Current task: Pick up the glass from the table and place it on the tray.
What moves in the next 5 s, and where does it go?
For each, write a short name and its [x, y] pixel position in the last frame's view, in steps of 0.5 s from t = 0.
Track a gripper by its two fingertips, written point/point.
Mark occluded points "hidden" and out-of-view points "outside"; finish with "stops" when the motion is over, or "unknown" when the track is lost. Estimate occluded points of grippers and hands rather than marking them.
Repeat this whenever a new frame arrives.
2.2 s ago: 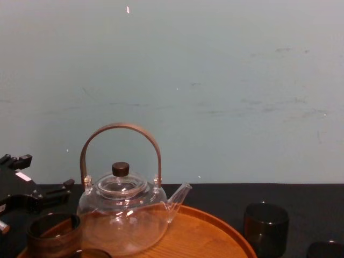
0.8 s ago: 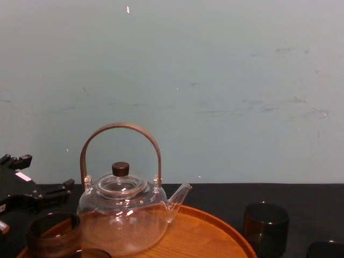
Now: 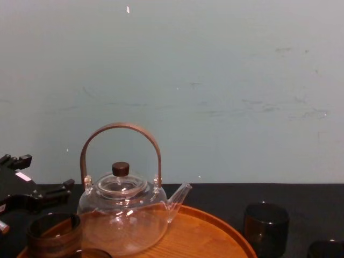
dark tinted glass: [328, 255] [329, 254] [322, 246] [287, 235] [234, 228] [205, 242] [194, 253] [192, 256] stops
right gripper: outside outside [307, 242]/[329, 214] [278, 238]/[300, 210] [222, 231]/[246, 200] [192, 250]/[214, 222] [181, 257]/[202, 246] [180, 257]/[199, 256] [180, 257]/[200, 257] [184, 257]/[206, 257] [196, 257]/[217, 257]

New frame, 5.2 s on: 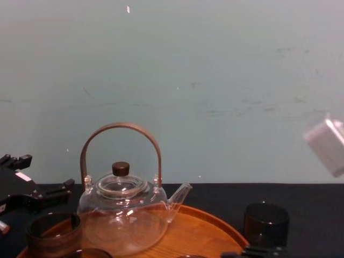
right gripper: [202, 257]/[223, 257] [273, 249]/[298, 232] [314, 251]/[341, 224] [312, 253]/[339, 230] [301, 247]/[330, 227] [284, 243]/[314, 222] [269, 238]/[298, 217] [260, 233]/[289, 214] [251, 228]/[282, 210] [247, 225]/[277, 208] [247, 223]/[275, 205]

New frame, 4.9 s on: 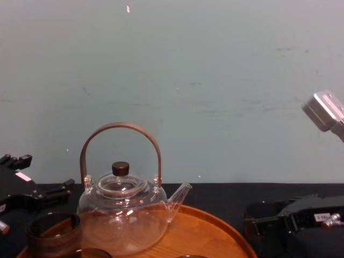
dark tinted glass: [266, 230] [270, 214] [275, 199] [279, 184] [253, 162] [216, 174] [198, 199] [200, 215] [200, 221] [201, 226] [201, 231]
right gripper: [246, 226]/[274, 208] [251, 210]/[279, 193] [257, 195]/[285, 177] [262, 180]/[290, 162] [237, 156]/[264, 138] [199, 168]/[226, 148] [178, 195]/[207, 173] [180, 211]/[209, 189] [180, 219]/[210, 196] [181, 224]/[210, 201] [181, 229]/[210, 206]

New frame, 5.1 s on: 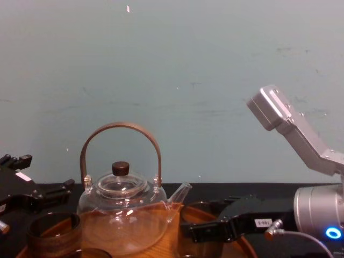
right gripper: [181, 230]/[210, 207] [181, 233]/[210, 211] [181, 236]/[210, 213] [182, 237]/[211, 214] [182, 237]/[213, 213] [191, 232]/[221, 207] [224, 211]/[250, 186] [260, 191]/[284, 167] [302, 171]/[335, 155] [306, 179]/[338, 163] [311, 187]/[341, 170]

